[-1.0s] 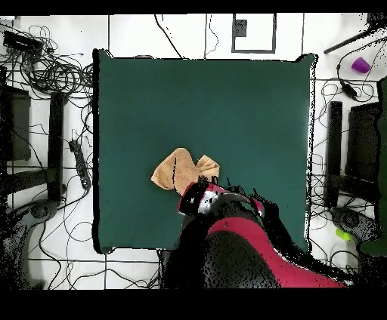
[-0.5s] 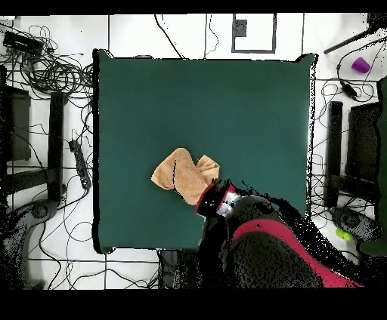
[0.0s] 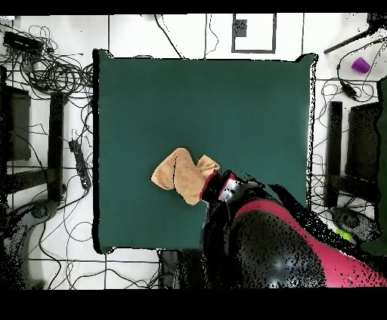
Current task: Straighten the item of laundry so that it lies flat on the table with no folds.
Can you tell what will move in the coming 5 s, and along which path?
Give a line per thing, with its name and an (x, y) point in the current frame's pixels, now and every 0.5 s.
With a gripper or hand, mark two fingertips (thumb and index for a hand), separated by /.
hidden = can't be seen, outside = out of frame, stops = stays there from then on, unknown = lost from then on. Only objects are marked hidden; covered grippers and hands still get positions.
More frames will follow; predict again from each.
gripper: (233, 172)/(250, 181) (228, 150)/(244, 157) (214, 142)/(230, 148) (204, 138)/(218, 142) (212, 135)/(225, 140) (246, 115)/(258, 120) (246, 106)/(259, 112) (212, 98)/(226, 104) (179, 97)/(194, 101) (178, 101)/(192, 105) (178, 110)/(191, 114)

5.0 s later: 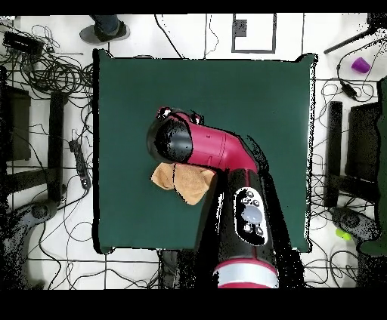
human hand: outside outside (59, 20)/(56, 22) (52, 20)/(48, 23) (52, 25)/(49, 28) (51, 26)/(47, 30) (49, 25)/(46, 29) (48, 25)/(45, 30) (48, 28)/(45, 33) (48, 29)/(44, 35) outside
gripper: (178, 110)/(191, 114) (179, 111)/(191, 115) (177, 95)/(190, 100) (161, 77)/(175, 83) (153, 85)/(168, 90) (156, 94)/(171, 99) (167, 106)/(181, 109) (176, 115)/(189, 118) (165, 118)/(179, 121) (148, 114)/(162, 116) (168, 112)/(181, 115)

